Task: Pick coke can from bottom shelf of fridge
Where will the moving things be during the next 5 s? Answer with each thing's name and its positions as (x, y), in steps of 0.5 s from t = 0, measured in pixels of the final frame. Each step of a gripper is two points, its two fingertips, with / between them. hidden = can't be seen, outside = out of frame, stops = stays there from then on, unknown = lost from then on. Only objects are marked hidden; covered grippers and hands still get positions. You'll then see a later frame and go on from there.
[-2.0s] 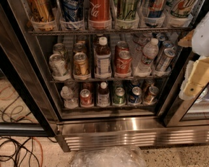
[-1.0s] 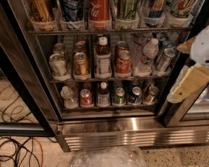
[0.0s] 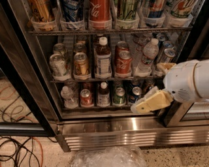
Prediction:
robot gripper: (132, 110)/(157, 66) (121, 111)/(150, 68) (119, 110)/(148, 69) (114, 110)/(146, 71) (108, 110)/(142, 75) (107, 111)/(143, 80) (103, 114)/(138, 87) (97, 112)/(132, 86) (96, 113)/(130, 86) (88, 119)/(122, 91) (79, 127)/(114, 96)

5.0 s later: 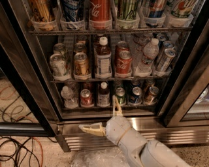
robot gripper: (79, 127)/(114, 96) (75, 131)/(110, 104) (74, 133)/(108, 109) (74, 133)/(108, 110) (75, 130)/(109, 108) (78, 125)/(111, 105) (80, 121)/(111, 102) (81, 122)/(110, 103) (81, 121)/(108, 105) (81, 120)/(106, 106) (82, 120)/(105, 107)

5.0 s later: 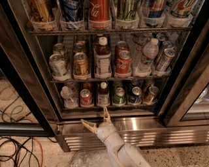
robot gripper: (82, 120)/(105, 107) (82, 118)/(103, 106) (82, 117)/(101, 105) (80, 114)/(99, 103) (78, 111)/(97, 99) (75, 107)/(94, 95) (73, 102)/(92, 90) (73, 102)/(91, 89) (74, 100)/(89, 89) (76, 98)/(90, 90) (78, 97)/(91, 91)

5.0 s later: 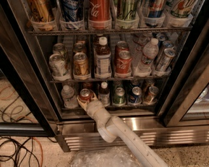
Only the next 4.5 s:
red coke can: (86, 97) (85, 96) (83, 95) (82, 96) (81, 96) (81, 99) (83, 105) (87, 111) (90, 116) (93, 120)
robot gripper: (78, 97)/(91, 91) (77, 96)/(90, 90) (74, 96)/(88, 88) (73, 97)/(86, 89) (71, 98)/(84, 89) (71, 101)/(84, 91) (73, 109)/(87, 97) (77, 116)/(90, 102) (81, 121)/(93, 107) (83, 126)/(96, 110)

